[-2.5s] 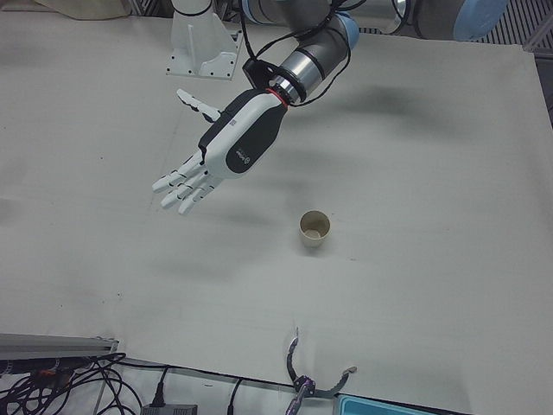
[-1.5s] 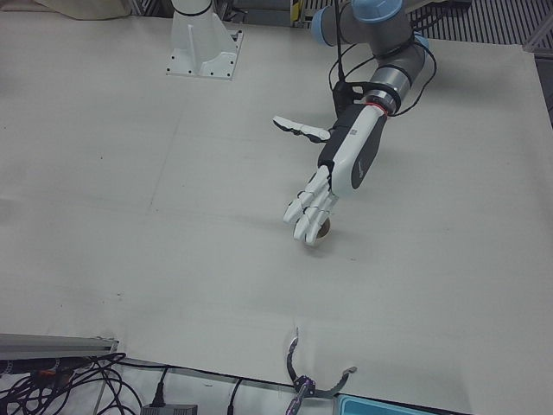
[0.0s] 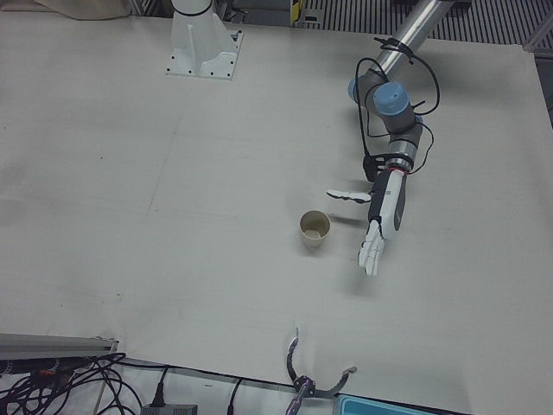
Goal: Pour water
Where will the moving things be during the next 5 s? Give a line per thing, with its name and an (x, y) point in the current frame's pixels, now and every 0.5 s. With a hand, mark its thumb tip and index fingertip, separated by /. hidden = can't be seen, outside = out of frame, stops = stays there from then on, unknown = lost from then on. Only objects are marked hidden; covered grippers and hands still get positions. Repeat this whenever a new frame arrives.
white five-fingered robot hand: (327, 192)/(360, 264) (315, 188)/(338, 257) (310, 191)/(327, 260) (309, 200)/(324, 268) (307, 208)/(320, 276) (302, 208)/(310, 276) (296, 208)/(301, 276) (294, 211)/(297, 273) (296, 218)/(300, 265) (299, 225)/(302, 257) (302, 227)/(306, 251)

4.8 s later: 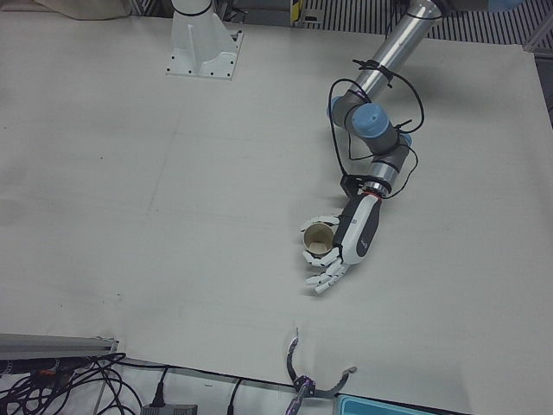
beige cup: (318, 239) (324, 235) (328, 226) (331, 211) (333, 201) (335, 201) (337, 202) (338, 203) (340, 205) (332, 205) (302, 201)
white five-fingered robot hand: (301, 229)/(304, 252) (305, 224)/(308, 248) (308, 215)/(312, 239) (309, 200)/(313, 224) (310, 190)/(314, 214) (313, 191)/(317, 214) (315, 192)/(319, 215) (317, 193)/(321, 216) (319, 194)/(323, 218) (312, 194)/(315, 218) (283, 189)/(284, 214)

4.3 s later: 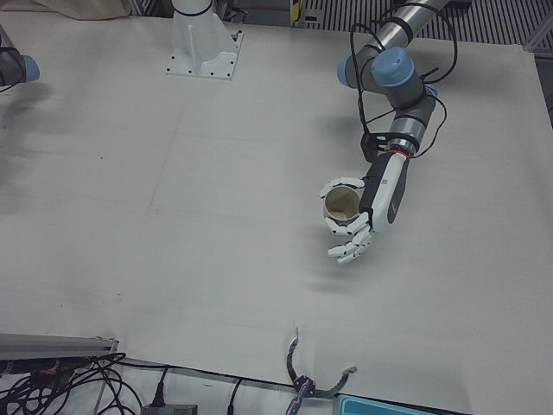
beige cup: (341, 206) (312, 202) (276, 197) (211, 180) (169, 163) (144, 146) (119, 129) (109, 122) stops
translucent plastic pitcher: hidden hidden hidden hidden hidden hidden (2, 104) (9, 84) (16, 56) (8, 50) hidden
white five-fingered robot hand: (321, 195)/(325, 219) (292, 190)/(294, 215) (258, 183)/(256, 208) (198, 166)/(189, 189) (158, 149)/(145, 171) (133, 133)/(118, 154) (108, 117)/(91, 137) (98, 111)/(80, 130) stops

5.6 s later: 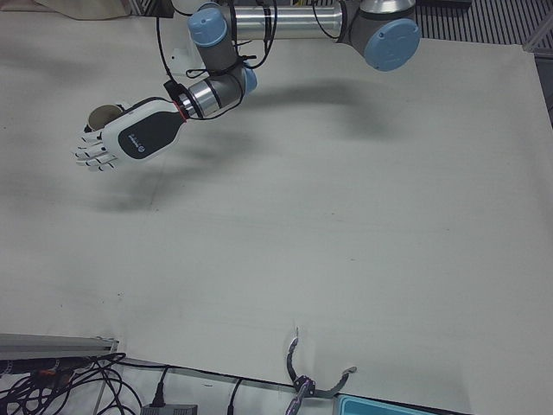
beige cup: (111, 124) (167, 162) (223, 200) (295, 229) (365, 252) (371, 251) (377, 249) (382, 248) stops
white five-fingered robot hand: (99, 112)/(83, 132) (154, 148)/(142, 172) (209, 184)/(201, 211) (279, 216)/(277, 242) (346, 242)/(351, 266) (352, 240)/(357, 265) (357, 239)/(363, 263) (363, 236)/(371, 264) (368, 223)/(389, 277) (373, 210)/(407, 290) (377, 199)/(416, 282)

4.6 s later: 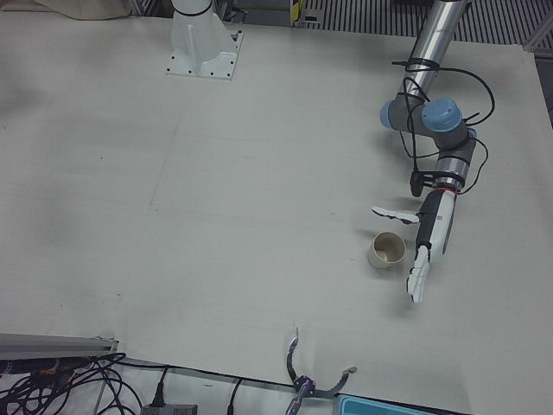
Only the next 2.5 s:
white five-fingered robot hand: (373, 208)/(410, 291) (378, 197)/(418, 281) (382, 187)/(425, 272) (386, 186)/(429, 270) (389, 185)/(433, 267) (391, 182)/(435, 263)

